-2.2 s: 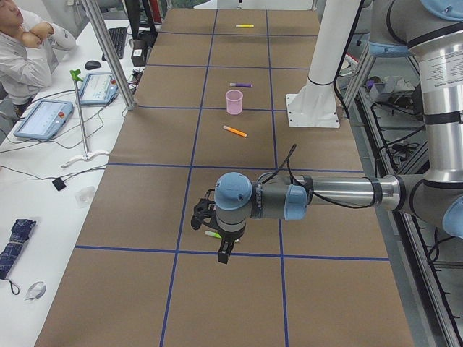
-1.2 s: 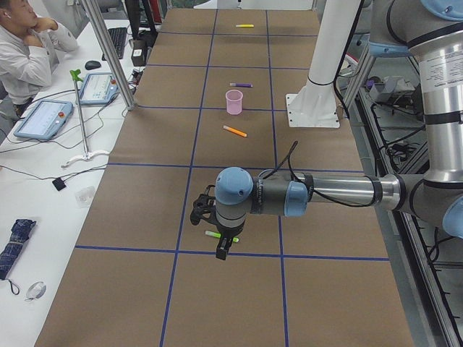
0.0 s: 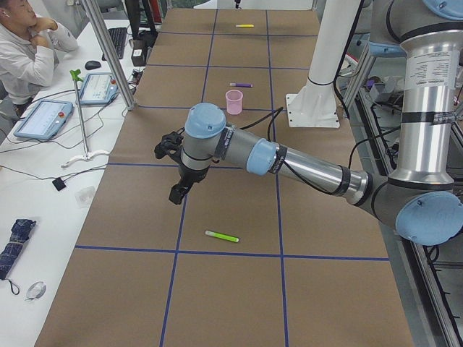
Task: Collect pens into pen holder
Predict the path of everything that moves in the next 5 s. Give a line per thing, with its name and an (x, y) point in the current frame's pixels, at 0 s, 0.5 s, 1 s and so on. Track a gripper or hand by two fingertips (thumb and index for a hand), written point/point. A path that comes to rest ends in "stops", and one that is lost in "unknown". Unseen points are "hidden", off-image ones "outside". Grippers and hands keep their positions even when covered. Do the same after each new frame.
yellow pen: (245, 26) (245, 26) (245, 26) (245, 26) (245, 26) (245, 26) (245, 26) (240, 26) (229, 25) (218, 24) (212, 29)
robot's left gripper: (178, 202)/(196, 183) (178, 201)/(195, 181) (177, 200)/(195, 181) (177, 200)/(195, 181) (177, 200)/(196, 181) (177, 200)/(195, 181) (177, 200)/(195, 181) (177, 200)/(195, 181) (177, 199)/(195, 181) (180, 189)/(199, 171) (185, 176)/(205, 161)
robot's right gripper: (237, 8)/(237, 2) (240, 16)/(240, 11) (241, 22)/(241, 17) (243, 26)/(243, 21) (244, 27)/(244, 24) (244, 28)/(244, 25) (245, 28)/(244, 25) (243, 27)/(243, 26) (228, 24)/(228, 23) (214, 23)/(213, 22) (210, 28)/(208, 28)

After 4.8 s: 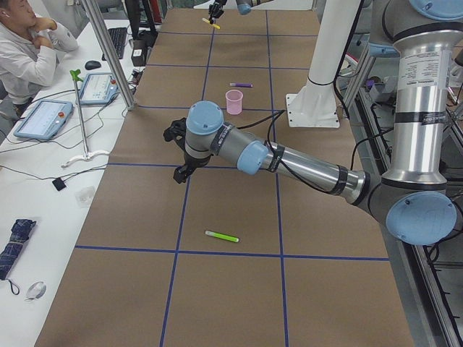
yellow pen: (211, 23) (214, 41) (217, 58) (223, 75) (231, 91) (234, 98) stops
human hand on the left: (39, 35)/(47, 40) (39, 35)/(47, 40) (39, 35)/(47, 40) (32, 33)/(38, 34) (19, 29)/(20, 22) (13, 27)/(11, 17) stops
human hand on the right: (32, 26)/(32, 31) (32, 26)/(32, 31) (32, 26)/(32, 31) (34, 25)/(33, 27) (39, 22)/(36, 19) (40, 21)/(37, 15) stops
robot's left gripper: (184, 180)/(203, 164) (186, 169)/(205, 154) (183, 175)/(200, 160) (183, 178)/(199, 162) (183, 179)/(199, 163) (183, 179)/(199, 163) (185, 188)/(200, 171) (194, 222)/(207, 203) (201, 248)/(212, 227) (209, 245)/(218, 227) (214, 241)/(220, 230)
robot's right gripper: (211, 25)/(210, 24) (210, 41)/(208, 41) (215, 61)/(214, 60) (222, 76)/(221, 75) (228, 82)/(226, 81) (230, 79)/(224, 74) (218, 71)/(213, 65) (204, 45)/(203, 39) (202, 16)/(201, 9) (208, 4)/outside (210, 3)/outside

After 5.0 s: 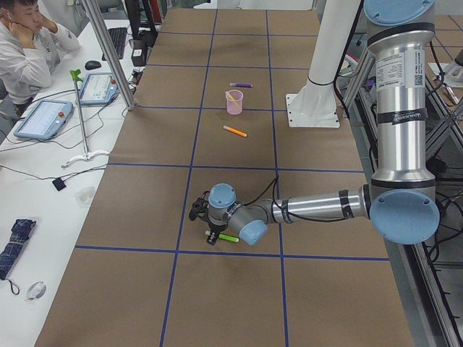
green pen: (222, 236) (222, 236) (222, 236) (216, 218) (206, 183) hidden hidden hidden (234, 100) stops
robot's left gripper: (214, 242)/(220, 230) (215, 240)/(219, 232) (217, 239)/(221, 232) (218, 234)/(220, 231) (204, 198)/(207, 195) (201, 136)/(203, 134) (214, 95)/(216, 93) (227, 80)/(230, 78) (228, 79)/(231, 77) (224, 82)/(236, 73) (224, 88)/(236, 76)

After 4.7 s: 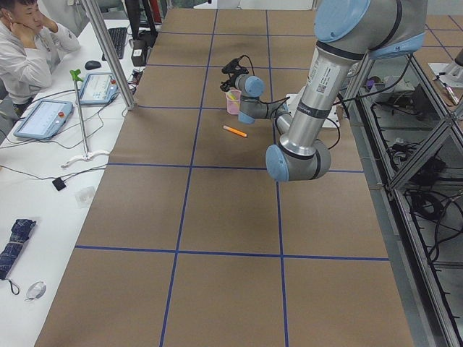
robot's left gripper: (223, 83)/(236, 72) (227, 92)/(238, 80) (232, 96)/(241, 84) (223, 103)/(232, 91) (219, 103)/(227, 91) stops
robot's right gripper: (210, 4)/outside (212, 11)/(210, 5) (215, 23)/(215, 17) (222, 44)/(224, 38) (232, 66)/(235, 59) (238, 80)/(240, 72) (240, 85)/(241, 77) (240, 86)/(242, 80) (240, 87)/(241, 82) stops

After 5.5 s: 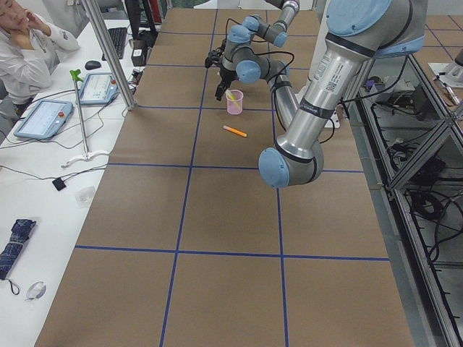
human hand on the left: (12, 33)/(9, 28) (14, 37)/(9, 35) (14, 39)/(10, 38) stops
robot's left gripper: (219, 100)/(227, 88) (215, 104)/(225, 93) (207, 108)/(219, 98) (206, 109)/(218, 99) (206, 109)/(218, 100) (206, 110)/(218, 100) (207, 110)/(218, 100) (207, 110)/(218, 100) (207, 112)/(218, 102) (209, 119)/(220, 108) (215, 126)/(223, 115)
robot's right gripper: (225, 77)/(225, 75) (217, 71)/(217, 70) (224, 74)/(224, 73) (227, 78)/(226, 76) (232, 83)/(231, 81) (234, 83)/(232, 82) (231, 86)/(230, 84) (231, 90)/(228, 87) (233, 88)/(226, 81) (217, 80)/(212, 73) (205, 66)/(203, 60)

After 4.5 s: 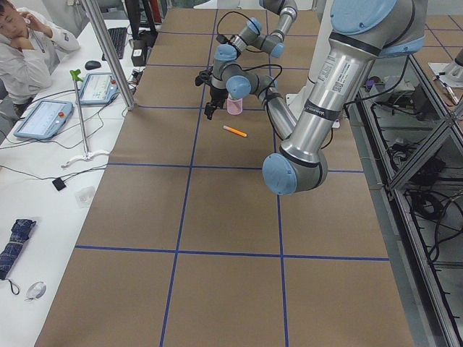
robot's left gripper: (210, 119)/(220, 109) (215, 127)/(223, 115) (224, 131)/(231, 119) (231, 131)/(236, 122) (232, 132)/(236, 125) (232, 132)/(236, 126) stops
robot's right gripper: (216, 79)/(211, 72) (204, 65)/(203, 59) (202, 47)/(202, 41) (203, 38)/(203, 32) stops

